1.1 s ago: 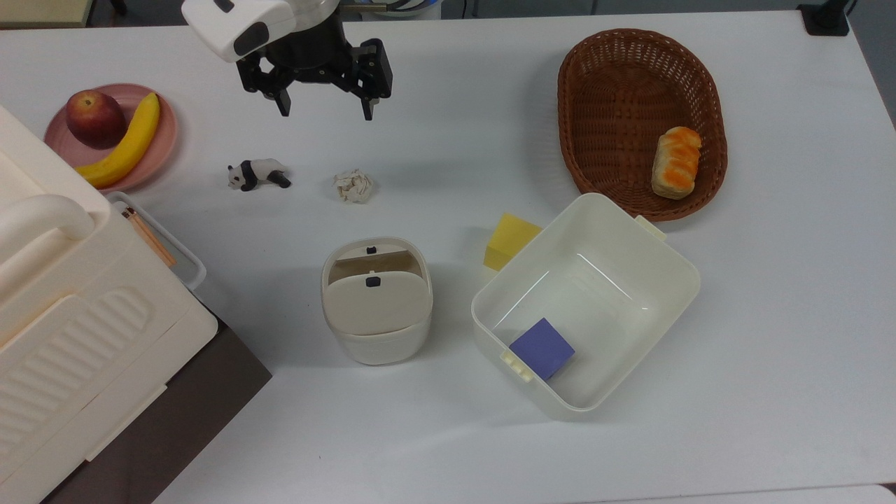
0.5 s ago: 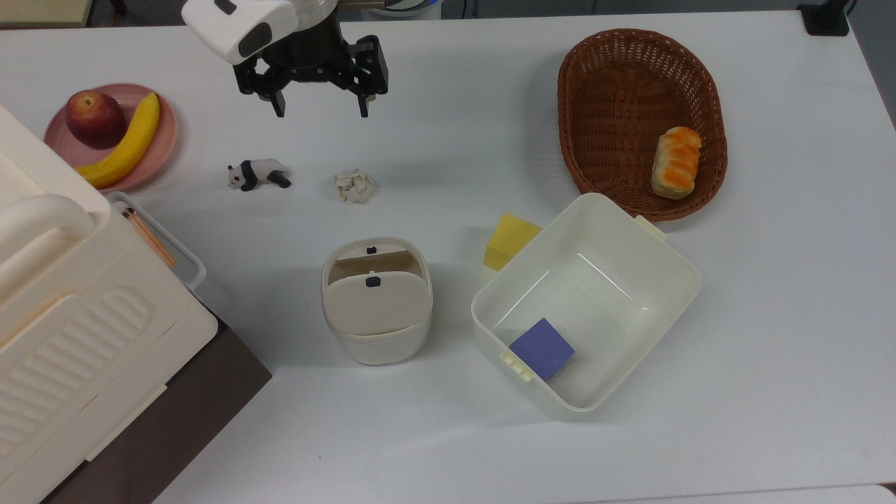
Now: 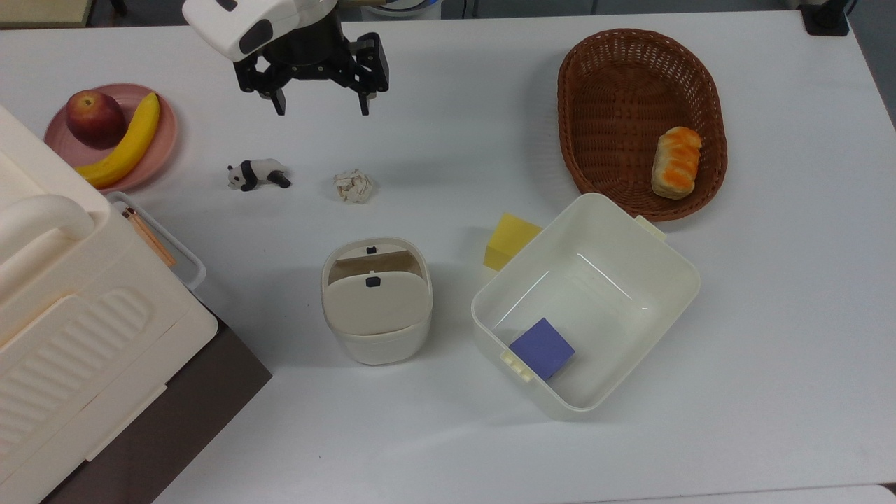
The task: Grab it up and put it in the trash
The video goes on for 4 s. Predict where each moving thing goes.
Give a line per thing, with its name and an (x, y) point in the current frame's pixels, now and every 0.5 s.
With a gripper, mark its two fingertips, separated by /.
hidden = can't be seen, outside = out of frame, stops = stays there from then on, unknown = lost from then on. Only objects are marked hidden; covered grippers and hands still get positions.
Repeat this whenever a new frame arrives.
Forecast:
crumpled paper ball: (356, 186) (356, 186) (356, 186) (356, 186) (355, 187) (349, 188) (350, 182) (343, 202) hidden
gripper: (286, 109)/(361, 109) (299, 114)/(371, 112) (322, 134)/(385, 128) (321, 169)/(379, 163) (332, 175)/(367, 170) (340, 179)/(347, 178) (341, 166)/(349, 165) (326, 203)/(353, 202) (310, 222)/(383, 227)

